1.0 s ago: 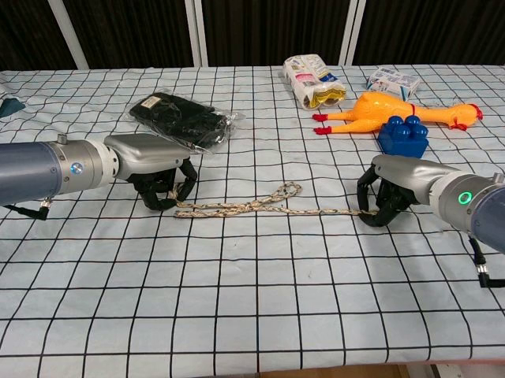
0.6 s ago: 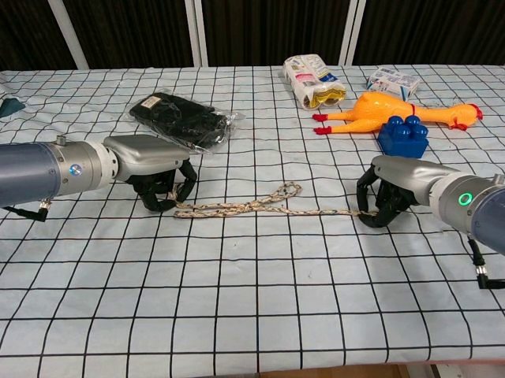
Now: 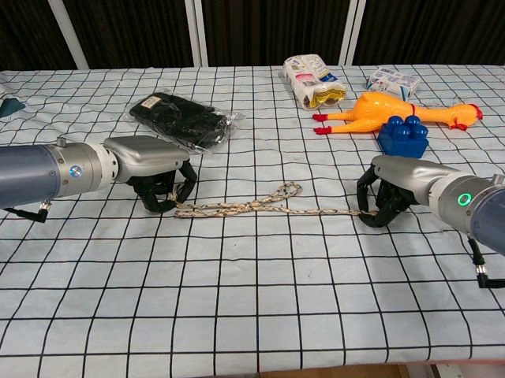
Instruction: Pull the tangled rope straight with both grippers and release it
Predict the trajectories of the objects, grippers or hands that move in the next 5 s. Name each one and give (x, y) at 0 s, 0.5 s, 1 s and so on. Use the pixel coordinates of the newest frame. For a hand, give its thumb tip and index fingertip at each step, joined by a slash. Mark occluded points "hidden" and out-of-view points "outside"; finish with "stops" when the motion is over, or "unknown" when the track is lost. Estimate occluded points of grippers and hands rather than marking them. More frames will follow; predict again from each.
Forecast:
beige braided rope: (256, 206) (260, 193) (292, 139) (298, 127) (298, 132) (300, 167) (300, 174) stops
left robot hand: (174, 205)/(180, 201) (174, 189)/(179, 185) (135, 132)/(140, 128) (93, 125)/(98, 121) (86, 140)/(91, 135) (87, 145)/(92, 141) (89, 156)/(94, 152) (87, 171)/(96, 161) (82, 166)/(113, 128) (80, 139)/(118, 86) outside
right robot hand: (361, 216)/(364, 210) (369, 198)/(372, 193) (454, 139)/(458, 132) outside outside outside outside outside outside outside outside

